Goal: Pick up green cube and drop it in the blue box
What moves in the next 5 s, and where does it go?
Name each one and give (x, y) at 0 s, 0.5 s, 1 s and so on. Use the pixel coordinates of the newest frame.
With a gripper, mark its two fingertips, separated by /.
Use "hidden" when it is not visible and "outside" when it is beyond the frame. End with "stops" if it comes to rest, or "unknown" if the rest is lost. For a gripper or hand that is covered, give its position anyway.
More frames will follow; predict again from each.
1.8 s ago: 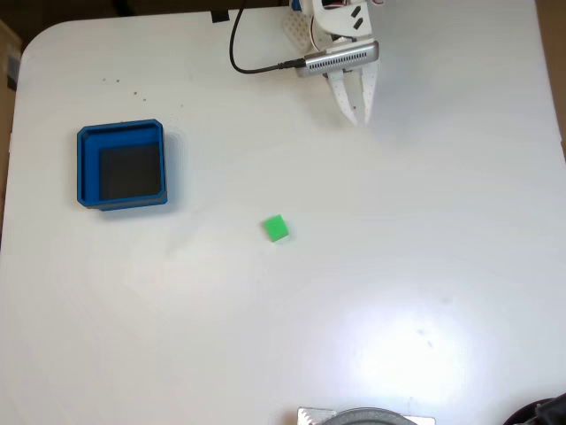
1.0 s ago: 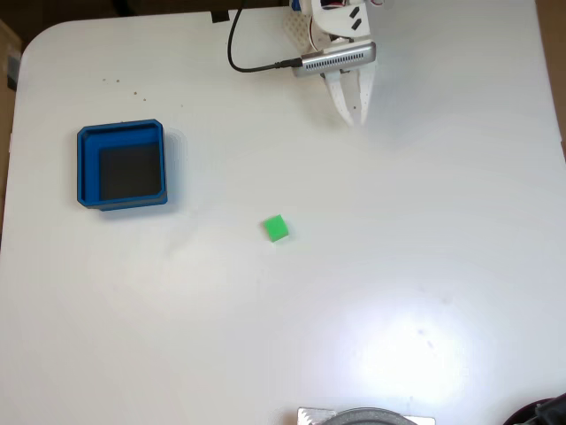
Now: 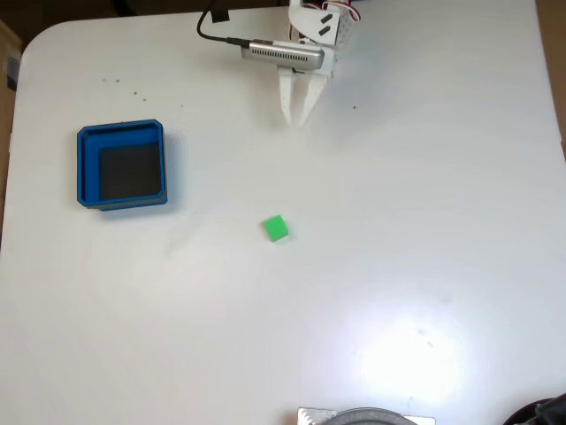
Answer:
gripper: (295, 126)/(293, 126) (295, 126)/(293, 126) (294, 120)/(292, 119) (294, 120)/(292, 119) (290, 121)/(287, 120) (283, 141)/(281, 141) (276, 178)/(274, 178) (273, 198)/(270, 198) (270, 204)/(268, 205) (274, 196)/(272, 196) (272, 209)/(270, 209)

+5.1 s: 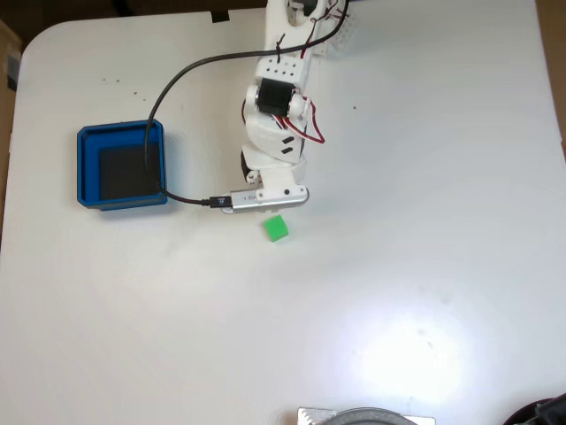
gripper: (273, 209)/(271, 210) (274, 213)/(272, 213) (277, 214)/(266, 216) (277, 215)/(264, 218) (277, 215)/(260, 219) (277, 215)/(259, 219) (279, 211)/(263, 218) (287, 215)/(270, 222) (289, 215)/(273, 222) stops

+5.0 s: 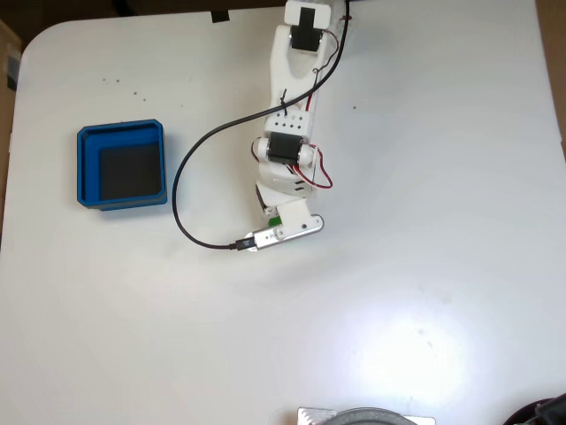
green cube: (279, 228) (279, 229) (279, 230) (279, 230) (279, 229) (279, 227) (279, 221) (276, 198) (224, 175) (182, 153) (162, 137)
gripper: (290, 219)/(274, 225) (289, 227)/(272, 232) (289, 227)/(272, 232) (289, 227)/(272, 232) (289, 226)/(277, 230) (288, 226)/(279, 229) (289, 219)/(279, 222) (288, 192)/(277, 195) (242, 178)/(230, 177) (198, 159)/(188, 154) (178, 145)/(169, 139)

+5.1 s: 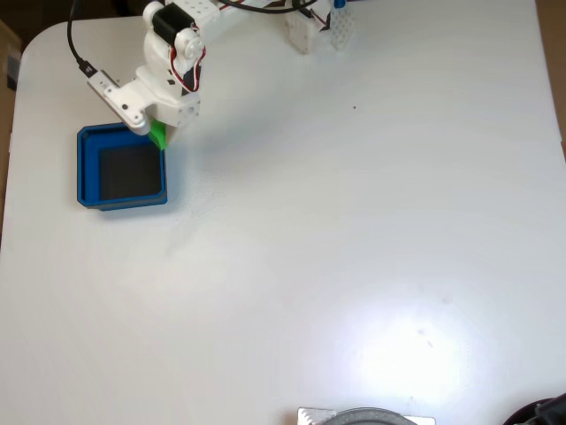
green cube: (158, 135) (142, 120) (130, 126) (111, 146) (104, 165) (104, 165) (115, 192) stops
gripper: (173, 142)/(164, 135) (155, 125)/(147, 117) (144, 126)/(136, 118) (119, 159)/(112, 151) (111, 175)/(104, 168) (110, 175)/(103, 168) (110, 176)/(101, 166) (109, 175)/(101, 166) (82, 150)/(73, 139) (67, 128)/(54, 113) (78, 109)/(65, 94)

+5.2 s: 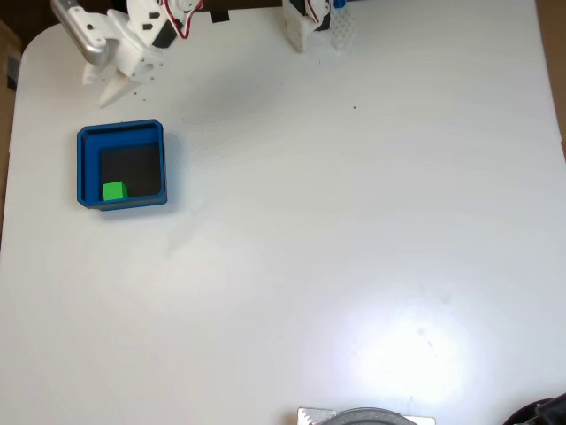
gripper: (99, 108)/(87, 94) (132, 97)/(120, 84) (153, 85)/(145, 75) (174, 72)/(169, 67) (196, 64)/(194, 61) (207, 74)/(205, 71) (206, 80)/(204, 78) (283, 124)/(280, 123) (350, 126)/(347, 126) (360, 124)/(357, 125) (360, 124)/(357, 125)

